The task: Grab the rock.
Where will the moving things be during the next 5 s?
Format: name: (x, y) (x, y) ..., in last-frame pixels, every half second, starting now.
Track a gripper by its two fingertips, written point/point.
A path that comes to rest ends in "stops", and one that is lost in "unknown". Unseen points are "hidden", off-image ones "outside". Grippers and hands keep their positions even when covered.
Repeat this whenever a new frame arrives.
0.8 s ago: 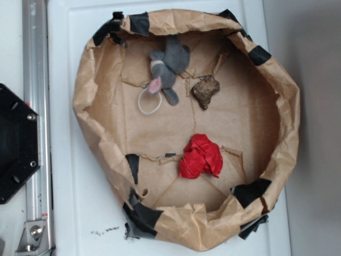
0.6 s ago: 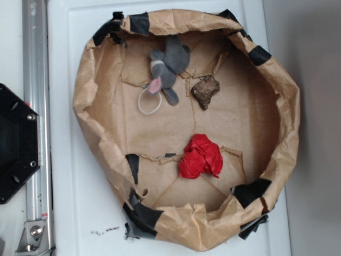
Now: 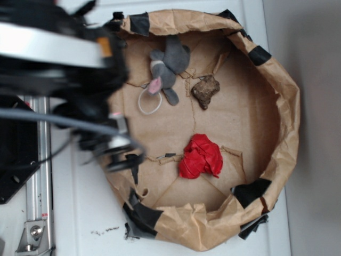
brown rock: (206, 91) hidden hidden hidden (188, 95) hidden (188, 95) hidden hidden hidden hidden
black robot gripper: (116, 118)/(106, 53) (193, 121)/(189, 64) (229, 116)/(220, 69) (220, 110)/(212, 79) (213, 102)/(207, 80) (201, 110)/(196, 64) (184, 112)/(184, 62) (179, 115)/(181, 65) (181, 119)/(186, 68) (185, 119)/(190, 71) (186, 114)/(190, 80)

